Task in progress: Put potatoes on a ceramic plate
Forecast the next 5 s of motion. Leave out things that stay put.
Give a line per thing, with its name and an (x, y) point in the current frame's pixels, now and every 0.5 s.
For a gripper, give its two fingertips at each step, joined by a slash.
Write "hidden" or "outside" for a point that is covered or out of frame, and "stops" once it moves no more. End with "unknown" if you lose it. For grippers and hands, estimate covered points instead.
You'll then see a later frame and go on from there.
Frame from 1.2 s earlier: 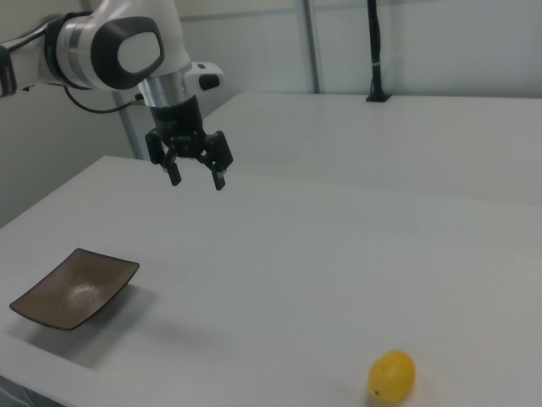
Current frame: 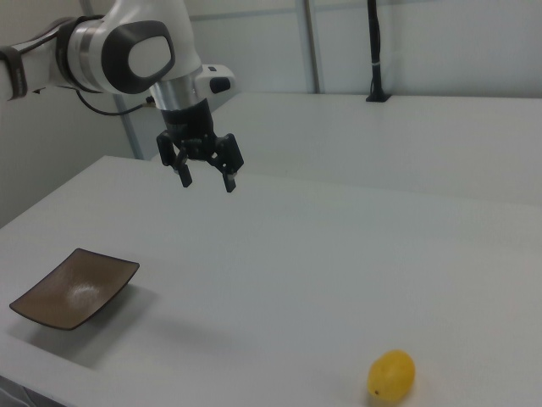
yellow potato: (391, 376) (391, 376) (391, 376) (391, 376) (391, 376) (391, 376) (389, 376) (383, 370) (357, 332) (292, 286) (201, 235)
gripper: (231, 190)/(191, 186) (261, 199)/(221, 190) (334, 228)/(293, 213) (394, 281)/(351, 261) (412, 342)/(367, 319) (402, 352)/(352, 339) (413, 364)/(362, 357) (411, 380)/(365, 374) (393, 362)/(357, 358) (335, 274)/(299, 273) (220, 220)/(187, 220)

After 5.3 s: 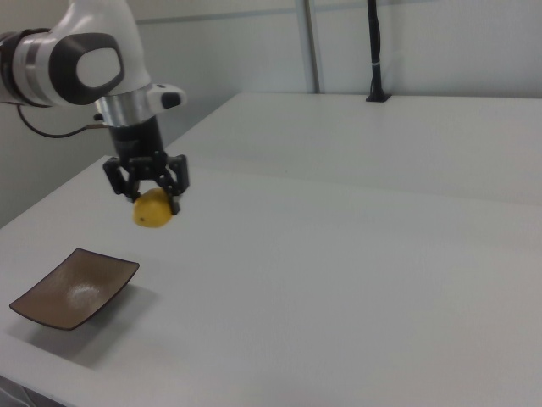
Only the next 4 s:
yellow potato: (153, 208) (103, 230) (94, 248) (84, 266) (80, 277) (78, 282) (77, 288) stops
gripper: (175, 214)/(144, 214) (125, 235)/(98, 234) (117, 256)/(95, 252) (103, 274)/(83, 269) (103, 274)/(78, 269) (123, 243)/(97, 234) (151, 204)/(128, 191) (178, 192)/(155, 176) (203, 181)/(166, 173)

